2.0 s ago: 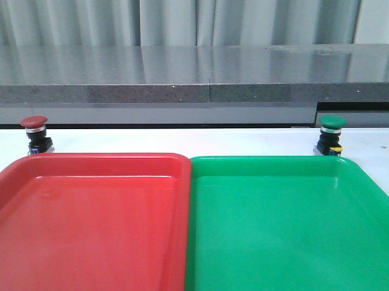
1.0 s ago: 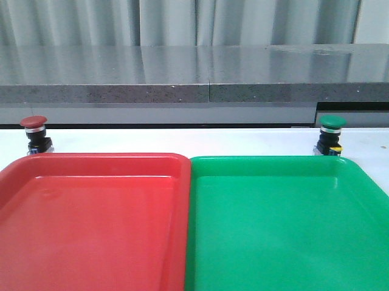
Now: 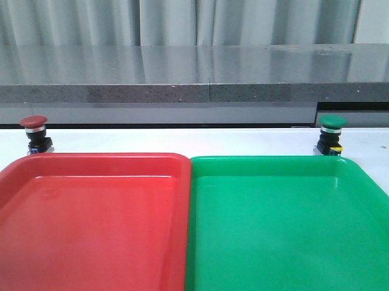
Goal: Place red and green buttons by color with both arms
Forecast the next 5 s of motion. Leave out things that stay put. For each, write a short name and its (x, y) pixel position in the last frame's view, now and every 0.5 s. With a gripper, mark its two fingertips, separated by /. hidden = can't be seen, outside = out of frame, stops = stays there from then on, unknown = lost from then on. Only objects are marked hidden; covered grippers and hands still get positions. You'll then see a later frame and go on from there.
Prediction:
red push button: (37, 136) (37, 136) (37, 136) (36, 136) (35, 136) (33, 125) (45, 101) (63, 108) (64, 149) (64, 190) (66, 190)
robot's left gripper: outside outside/(6, 58) (7, 105)/(44, 102) (17, 144)/(53, 141) (29, 142)/(48, 141) (32, 142)/(50, 141) (36, 87)/(55, 85) (67, 114)/(89, 114) (63, 174)/(87, 174) (57, 188)/(85, 188) (55, 183)/(92, 184)

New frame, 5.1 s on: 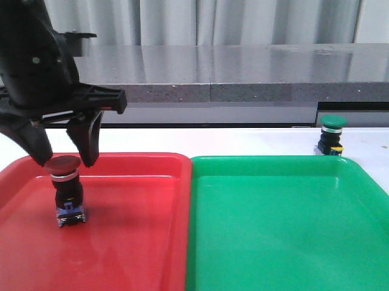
robot's left gripper: (59, 172)/(96, 172) (47, 77)/(74, 76) outside outside outside outside stops

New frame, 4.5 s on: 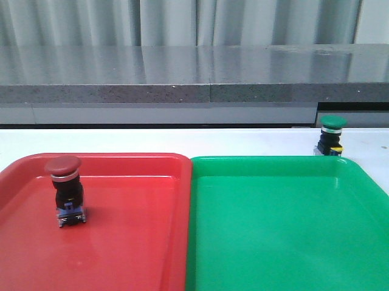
green push button: (331, 137) (331, 137) (331, 137) (331, 137) (331, 137) (331, 137) (331, 137) (336, 121) (345, 80) (346, 118) (348, 156)
robot's right gripper: outside outside outside outside (371, 60)/outside (320, 101)/(365, 106) (309, 135)/(351, 141) (318, 135)/(342, 138) (331, 73)/(357, 77) (333, 92)/(364, 98) (334, 168)/(367, 176)

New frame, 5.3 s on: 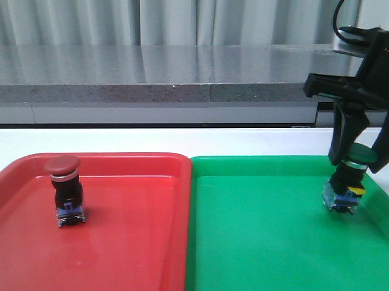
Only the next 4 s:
green push button: (348, 178) (346, 183) (345, 187) stops
robot's right gripper: (333, 170)/(365, 177) (325, 172)/(371, 182) (359, 102)/outside outside outside stops

